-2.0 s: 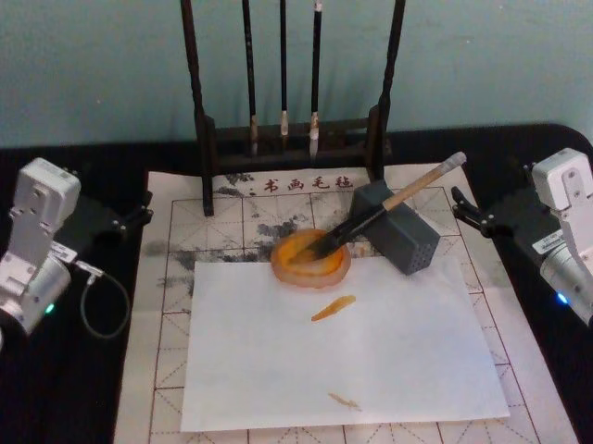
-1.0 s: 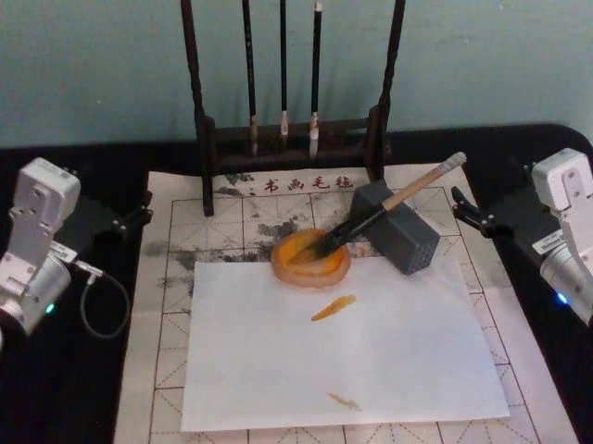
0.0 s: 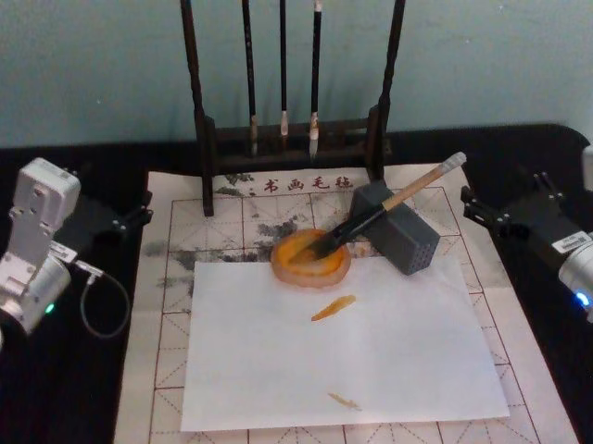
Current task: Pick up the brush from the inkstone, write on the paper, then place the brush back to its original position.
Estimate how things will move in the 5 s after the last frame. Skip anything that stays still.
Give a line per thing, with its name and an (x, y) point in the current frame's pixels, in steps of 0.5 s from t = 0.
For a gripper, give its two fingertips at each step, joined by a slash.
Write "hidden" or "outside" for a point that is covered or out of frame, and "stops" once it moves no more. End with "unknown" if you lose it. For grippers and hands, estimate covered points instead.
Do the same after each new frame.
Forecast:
robot's right gripper: (466, 188)/(518, 167) (451, 191)/(494, 187) (441, 173)/(467, 190) (431, 166)/(452, 188) (425, 163)/(446, 187) (427, 163)/(447, 187) (427, 162)/(447, 186) (427, 162)/(447, 186) (428, 164)/(445, 184) (433, 170)/(441, 179) (436, 173)/(440, 178)

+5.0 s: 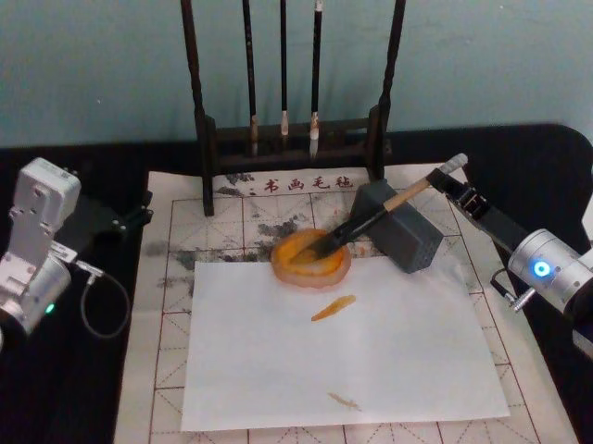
large calligraphy brush with wooden handle: (374, 214) (374, 214) (377, 205) (379, 198) (382, 199) (383, 216) (384, 232) (384, 248) (380, 264) (379, 273) (380, 275)
robot's right gripper: (436, 173)/(440, 178) (436, 173)/(440, 178) (441, 164)/(443, 169) (444, 156)/(447, 161) (451, 151)/(453, 156) (452, 157)/(455, 162) (448, 176)/(451, 180) (445, 191)/(448, 194) (438, 205)/(441, 207) (433, 216)/(436, 218) (433, 217)/(437, 219)

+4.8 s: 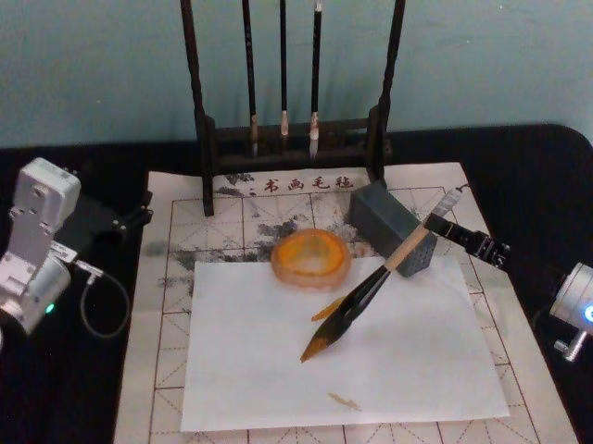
large calligraphy brush with wooden handle: (379, 277) (382, 274) (390, 267) (396, 260) (398, 250) (396, 239) (388, 227) (380, 216) (372, 207) (368, 210) (367, 212)
robot's right gripper: (432, 218)/(436, 219) (436, 215)/(439, 217) (444, 210)/(448, 212) (452, 202)/(456, 205) (456, 196)/(460, 198) (456, 185)/(459, 188) (448, 177)/(451, 181) (442, 167)/(446, 171) (431, 164)/(435, 168) (427, 166)/(431, 171) (425, 172)/(429, 176)

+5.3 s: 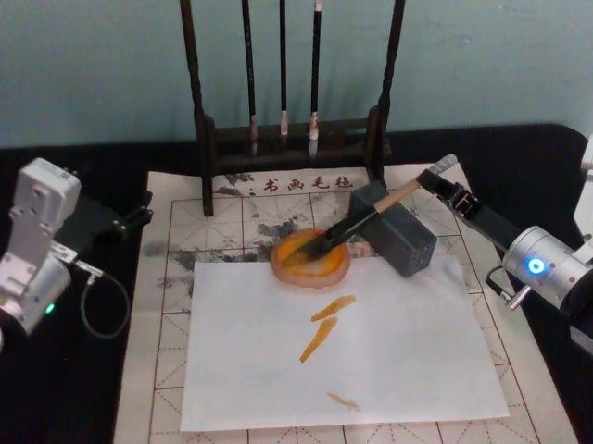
robot's right gripper: (425, 174)/(429, 179) (426, 175)/(430, 179) (425, 174)/(430, 179) (419, 168)/(433, 183) (416, 164)/(437, 187) (419, 162)/(440, 184) (450, 165)/(483, 172) (453, 197)/(496, 183) (450, 203)/(495, 188) stops

